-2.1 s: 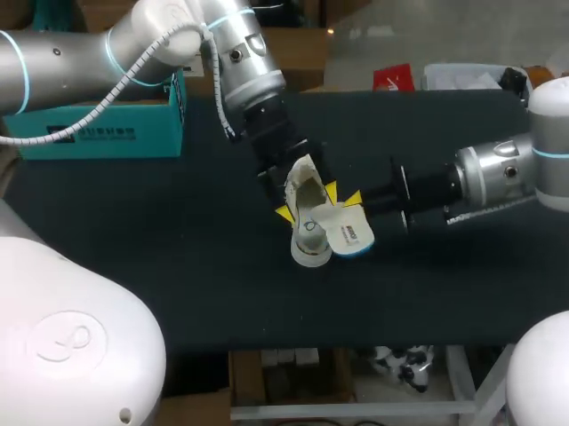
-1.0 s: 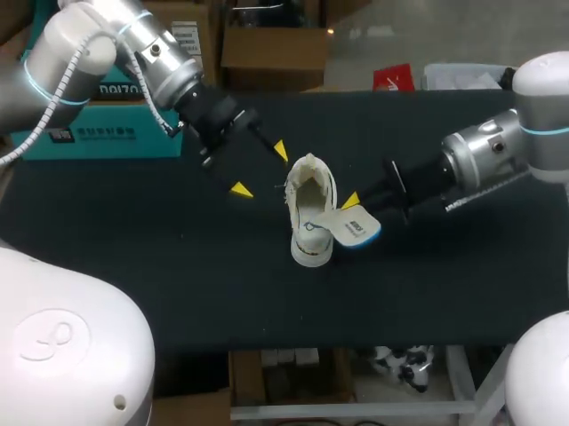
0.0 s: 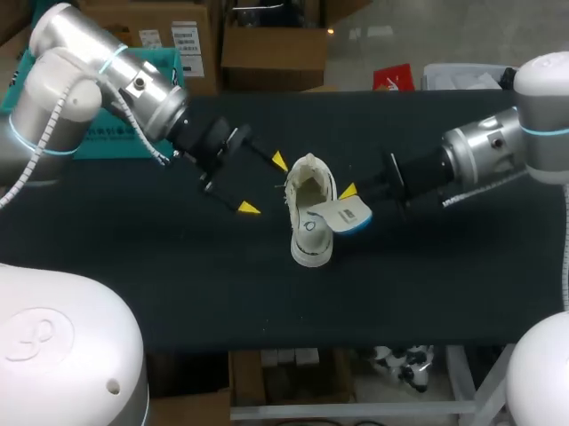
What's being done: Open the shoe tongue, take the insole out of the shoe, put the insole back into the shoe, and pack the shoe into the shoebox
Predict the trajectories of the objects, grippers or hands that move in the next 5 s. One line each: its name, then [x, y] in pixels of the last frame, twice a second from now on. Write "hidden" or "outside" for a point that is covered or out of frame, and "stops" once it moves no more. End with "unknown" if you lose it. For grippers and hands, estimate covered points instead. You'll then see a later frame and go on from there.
white insole with blue underside: [340, 215] [332, 221] [323, 228] [312, 227] [311, 226] [311, 226] [307, 223] [306, 221] [312, 221] [316, 221] [317, 220]
robot's left gripper: [268, 186] [270, 196] [284, 206] [300, 210] [303, 211] [304, 210] [306, 206] stops
robot's right gripper: [347, 203] [343, 200] [337, 219] [330, 220] [328, 224] [326, 227] [325, 228] [327, 223] [328, 222] stops

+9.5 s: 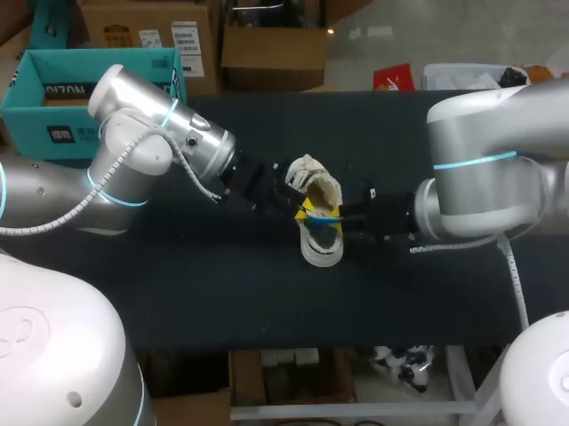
robot's left gripper: [309, 210] [310, 208] [313, 213] [312, 213] [311, 213] [298, 203] [286, 186] [272, 180] [273, 170] [270, 161] [269, 170]
robot's right gripper: [335, 222] [333, 221] [334, 222] [331, 223] [329, 221] [331, 230] [331, 238] [333, 233] [323, 234] [320, 237] [332, 228]

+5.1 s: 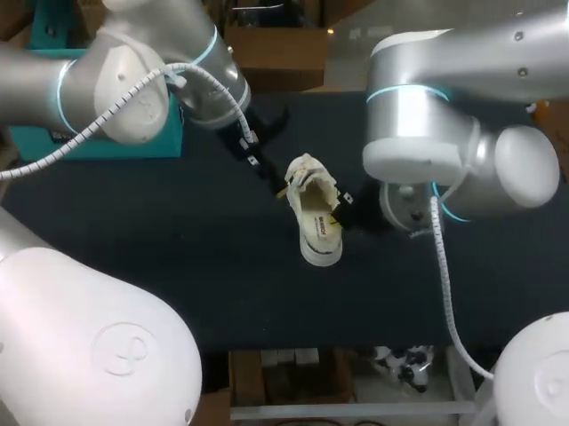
robot's left gripper: [269, 173] [272, 179] [274, 181] [276, 183] [280, 191] [281, 191] [281, 191] [285, 200] [287, 198] [293, 197] [297, 194]
robot's right gripper: [336, 223] [363, 208] [373, 201] [383, 192] [392, 192] [394, 186] [394, 183] [410, 172] [409, 171] [415, 177] [422, 183]

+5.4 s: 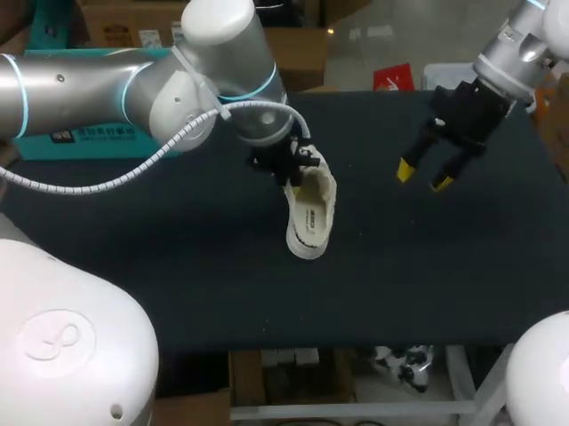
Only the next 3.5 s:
black and white canvas shoe: [309, 200] [298, 168] [281, 130] [211, 80] [153, 48] [124, 53] [109, 73] [97, 90]
white insole with blue underside: [310, 206] [295, 176] [276, 136] [207, 86] [150, 54] [121, 59] [107, 79] [95, 95]
robot's left gripper: [294, 185] [288, 155] [264, 109] [200, 42] [134, 18] [102, 21] [88, 43] [88, 69]
robot's right gripper: [424, 180] [417, 183] [418, 187] [414, 179] [392, 167] [389, 172] stops

